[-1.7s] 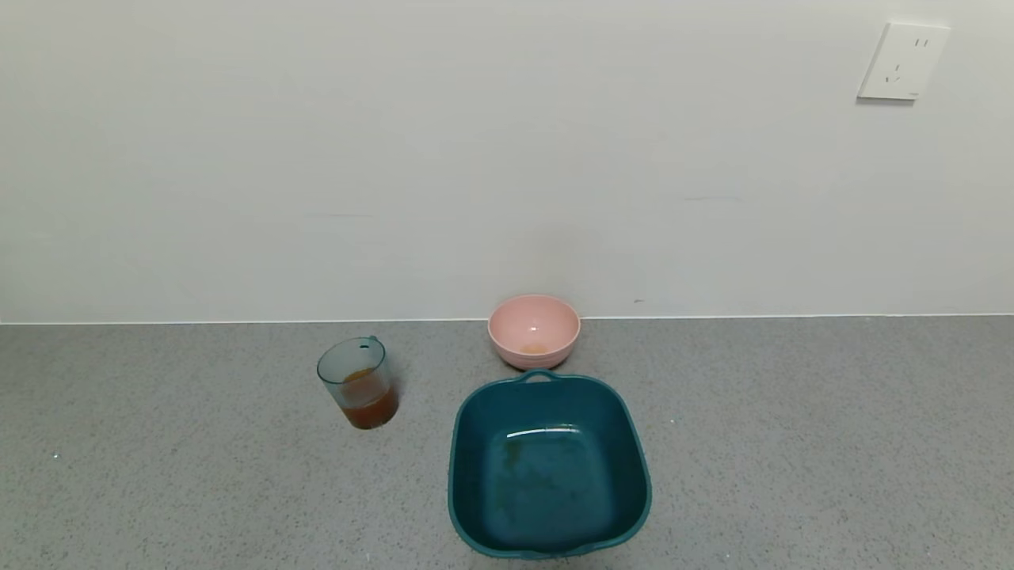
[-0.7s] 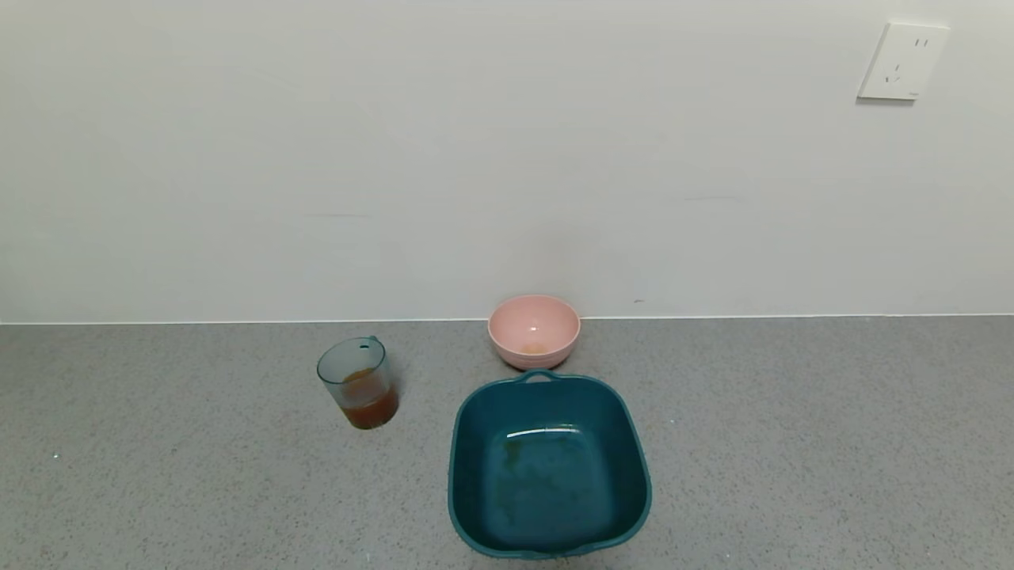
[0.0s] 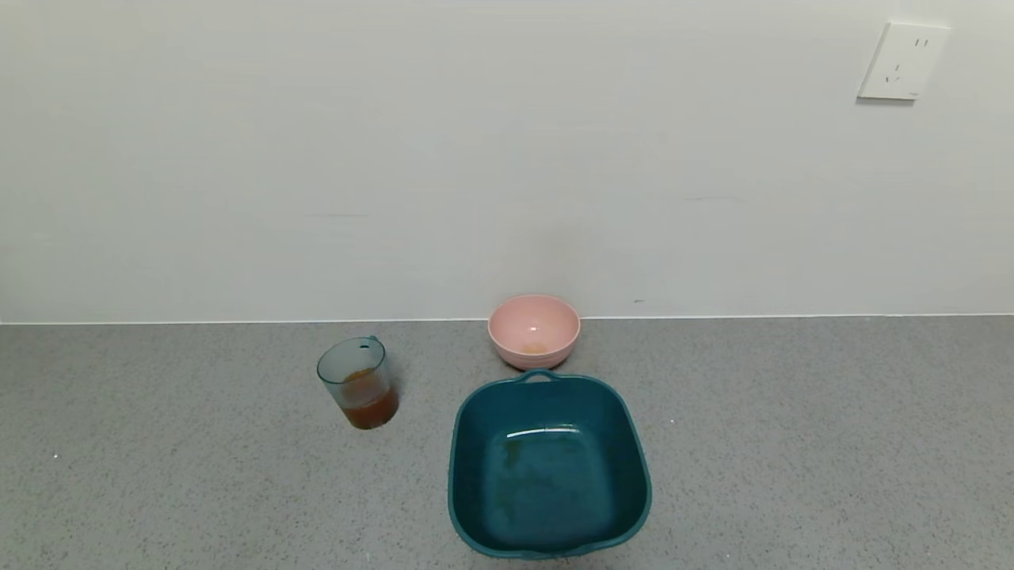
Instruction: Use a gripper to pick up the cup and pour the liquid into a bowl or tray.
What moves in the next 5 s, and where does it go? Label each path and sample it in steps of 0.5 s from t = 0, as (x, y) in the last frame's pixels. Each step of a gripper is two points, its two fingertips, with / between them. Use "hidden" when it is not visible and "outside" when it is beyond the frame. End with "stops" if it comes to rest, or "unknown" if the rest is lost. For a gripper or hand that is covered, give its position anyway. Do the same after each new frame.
robot's left gripper: outside outside outside/(87, 540) (127, 433)/(232, 428) (227, 431)/(312, 430) (275, 422)/(350, 422) (302, 417)/(370, 418) (317, 402)/(382, 405) (325, 395)/(388, 398) (327, 389)/(389, 391) (334, 389)/(380, 390)

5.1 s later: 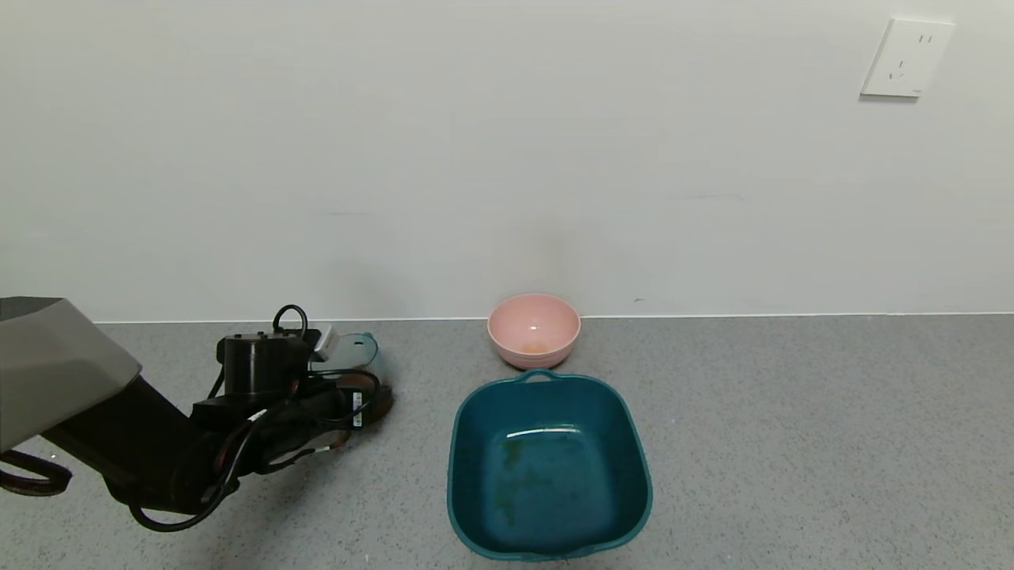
translucent blue cup: (352, 378) (346, 373) (330, 359) (350, 357) (378, 369) (399, 369) (426, 364) (444, 367) (452, 374) (466, 382) (474, 383)
robot's left gripper: (334, 388)/(379, 390) (328, 384)/(374, 385) (314, 370)/(362, 372) (334, 365)/(384, 373) (369, 380)/(421, 403) (355, 369)/(405, 404) (385, 352)/(431, 399) (395, 346)/(427, 402) (419, 345)/(432, 407) (433, 341)/(432, 403) (450, 325)/(435, 384)

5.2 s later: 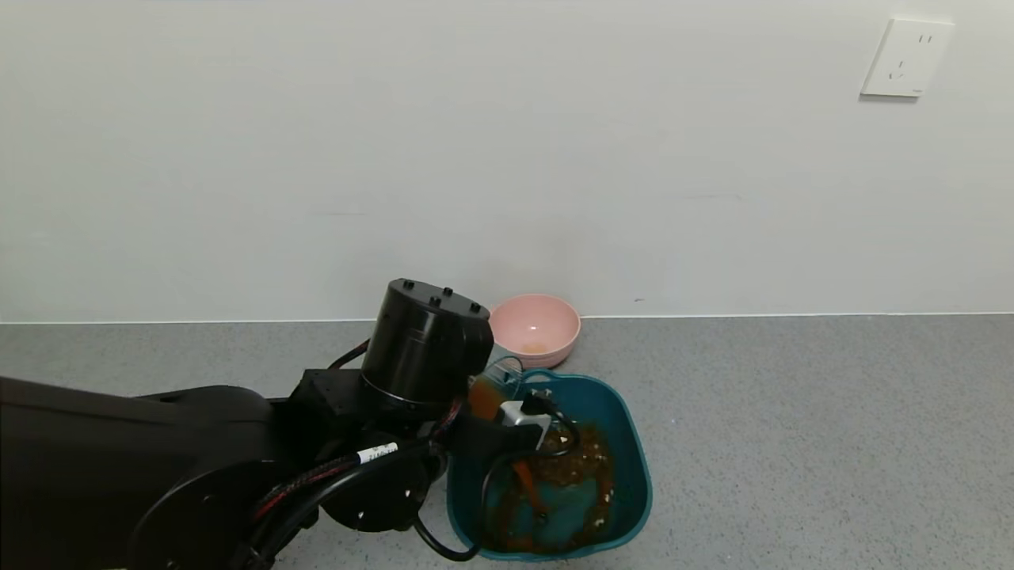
translucent blue cup: (475, 382) (471, 360) (466, 339) (455, 319) (413, 311) (361, 327) (309, 344) (316, 378) (322, 413) (331, 427) (341, 437)
robot's left gripper: (450, 324)/(429, 382) (453, 316)/(420, 371) (450, 316)/(416, 372) (417, 273)/(420, 337) (370, 279)/(411, 338) (325, 310)/(400, 334) (274, 369)/(348, 364) (272, 409)/(341, 398) (286, 439)/(352, 430) (304, 448)/(365, 438) (313, 454)/(372, 446)

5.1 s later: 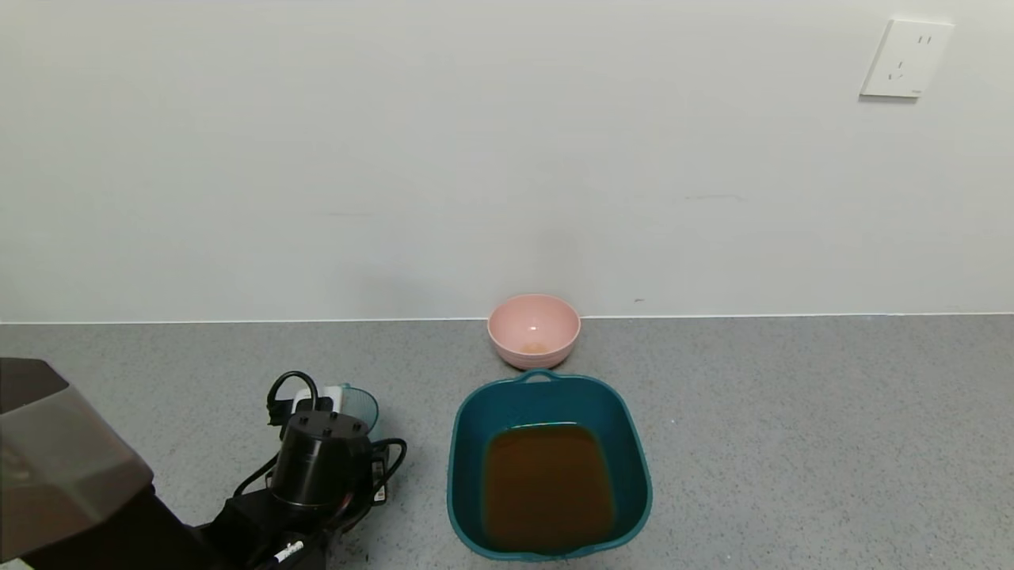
translucent blue cup: (342, 439) (338, 440) (333, 442) (325, 443) stops
robot's left gripper: (313, 455)/(372, 446) (308, 455)/(378, 445) (299, 455)/(378, 444) (266, 445)/(357, 437) (209, 451)/(315, 447) (110, 461)/(242, 458) outside/(102, 499) outside outside outside outside

